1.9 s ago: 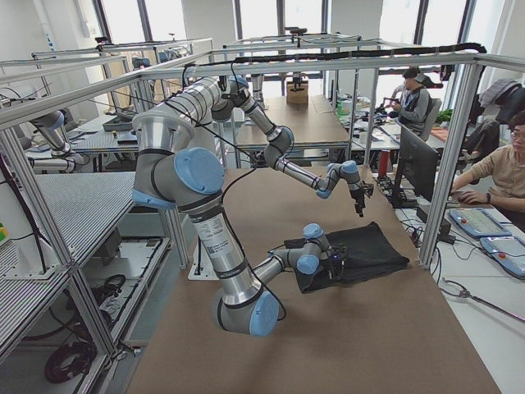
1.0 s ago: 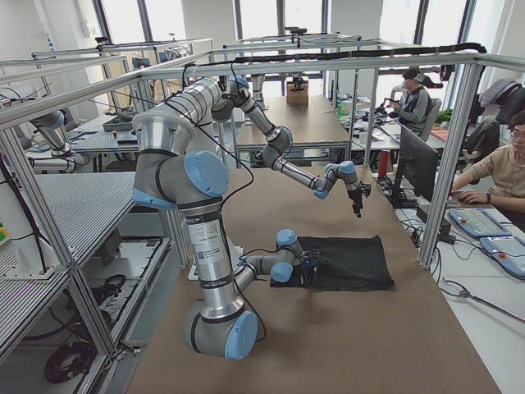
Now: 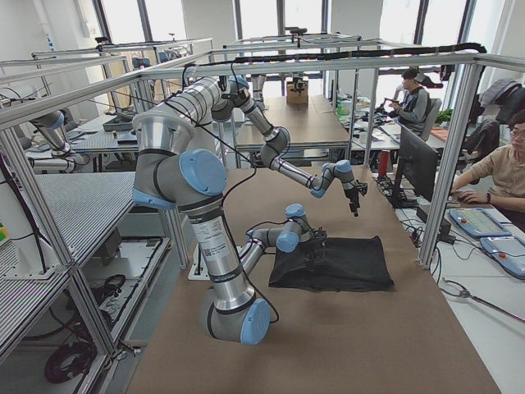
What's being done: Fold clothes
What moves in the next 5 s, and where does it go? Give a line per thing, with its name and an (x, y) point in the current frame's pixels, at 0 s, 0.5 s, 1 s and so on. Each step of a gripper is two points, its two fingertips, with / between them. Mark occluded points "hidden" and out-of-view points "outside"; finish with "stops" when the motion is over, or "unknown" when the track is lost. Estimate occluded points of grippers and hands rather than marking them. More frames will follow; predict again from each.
left gripper: (310, 272)/(312, 269) (312, 270)/(314, 267) (314, 267)/(316, 266) (314, 269)/(316, 267) (309, 277)/(311, 275) (307, 280)/(309, 278) (305, 282)/(307, 279) (301, 281)/(302, 278) stops
right gripper: (355, 217)/(357, 214) (355, 217)/(357, 215) (355, 217)/(357, 215) (355, 218)/(357, 215) (354, 218)/(356, 215) (354, 218)/(355, 215) (345, 219)/(347, 216) (312, 226)/(313, 223) (289, 231)/(290, 227) (277, 232)/(279, 228) (275, 234)/(276, 230)

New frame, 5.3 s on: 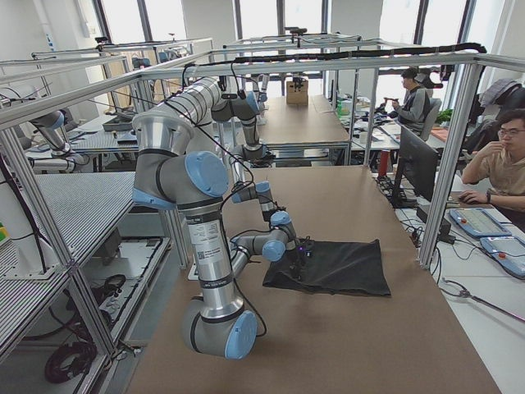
black garment: (328, 268) (328, 268) (328, 268) (328, 268) (328, 268) (328, 268) (328, 268) (328, 268) (328, 268) (322, 267) (317, 266)
left gripper: (299, 281)/(300, 277) (289, 280)/(291, 276) (282, 280)/(284, 275) (277, 282)/(280, 276) (273, 283)/(276, 278) (272, 284)/(274, 279) (273, 284)/(275, 281) (273, 280)/(275, 277) (273, 276)/(275, 274) (271, 269)/(272, 267) (268, 262)/(270, 260)
right gripper: (273, 236)/(275, 231) (274, 237)/(275, 232) (274, 238)/(276, 234) (274, 239)/(276, 236) (275, 241)/(276, 238) (275, 241)/(276, 239) (275, 241)/(276, 239) (275, 240)/(276, 238) (275, 239)/(277, 237) (277, 230)/(279, 228) (280, 222)/(281, 219)

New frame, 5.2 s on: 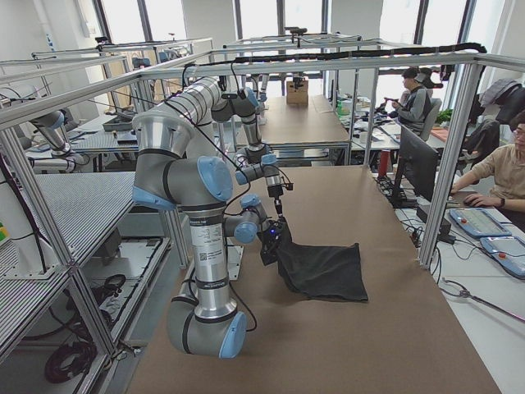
black garment: (315, 266) (324, 266) (331, 267) (335, 268) (338, 269) (340, 270) stops
left gripper: (267, 259)/(269, 257) (298, 261)/(300, 258) (322, 263)/(324, 260) (332, 266)/(334, 263) (342, 268)/(344, 265) (347, 271)/(350, 267) (345, 272)/(348, 268) (343, 273)/(346, 268) (349, 277)/(353, 272) (362, 285)/(365, 279) (366, 299)/(369, 294)
right gripper: (281, 218)/(282, 216) (310, 220)/(311, 217) (332, 222)/(334, 219) (340, 225)/(342, 223) (348, 229)/(350, 226) (352, 231)/(354, 228) (351, 232)/(353, 229) (350, 233)/(352, 230) (349, 232)/(351, 229) (347, 230)/(350, 227) (339, 222)/(342, 219)

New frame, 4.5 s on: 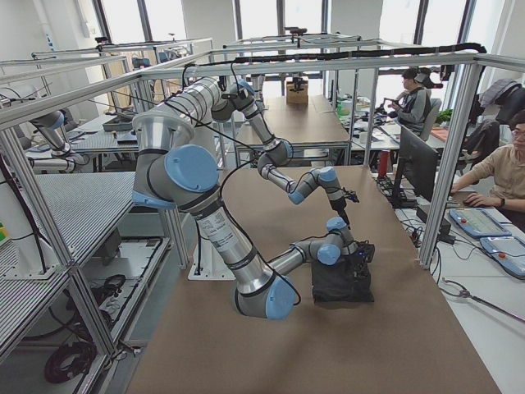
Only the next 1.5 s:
left gripper: (362, 284)/(365, 278) (366, 298)/(369, 293) (370, 312)/(373, 307) (374, 324)/(377, 320)
right gripper: (348, 231)/(350, 227) (340, 222)/(342, 220) (332, 214)/(334, 212) (325, 207)/(327, 205)

